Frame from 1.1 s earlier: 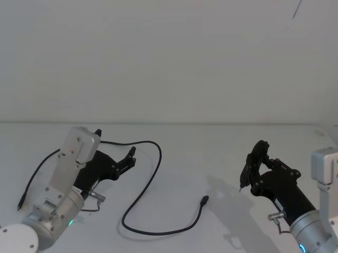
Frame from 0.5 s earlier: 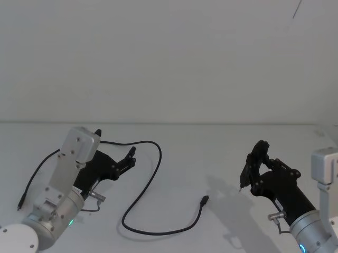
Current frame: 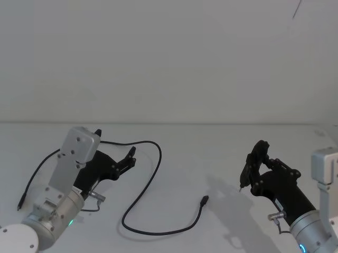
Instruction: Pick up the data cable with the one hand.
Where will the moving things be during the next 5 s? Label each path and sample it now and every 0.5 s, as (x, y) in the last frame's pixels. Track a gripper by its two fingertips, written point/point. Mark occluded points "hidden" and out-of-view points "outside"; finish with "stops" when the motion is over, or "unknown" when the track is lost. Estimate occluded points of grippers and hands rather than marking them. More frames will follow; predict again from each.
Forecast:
robot's left gripper: (101, 129)/(135, 147) (110, 132)/(142, 153) (124, 147)/(152, 172) (142, 168)/(164, 199) (155, 189)/(171, 227) (158, 197)/(172, 236) (165, 201)/(179, 238) (170, 207)/(184, 239) (175, 216)/(182, 232) (176, 223)/(178, 226) (178, 224)/(178, 226)

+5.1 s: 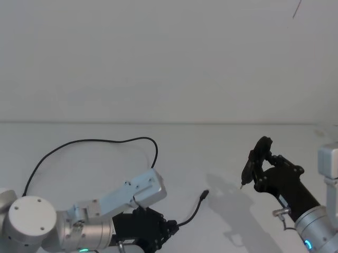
black data cable: (119, 179) (116, 183) (114, 183) (116, 184) (119, 184) stops
black test pen: (256, 160) (258, 149) (255, 147) (250, 150) (245, 153) (245, 154) (246, 154) (246, 154) (244, 156) (243, 157) (242, 159)
robot's left gripper: (178, 225)/(178, 227) (166, 230)/(167, 233) (160, 231)/(161, 234) (169, 232)/(169, 236) (172, 233)/(172, 236) stops
robot's right gripper: (253, 150)/(263, 148) (257, 137)/(267, 135) (254, 134)/(263, 132) (244, 140)/(252, 139) (243, 141)/(251, 140) (246, 140)/(254, 138) (245, 143)/(253, 141) (244, 144)/(252, 142) (242, 146)/(250, 144) (240, 147)/(248, 144) (240, 147)/(247, 144)

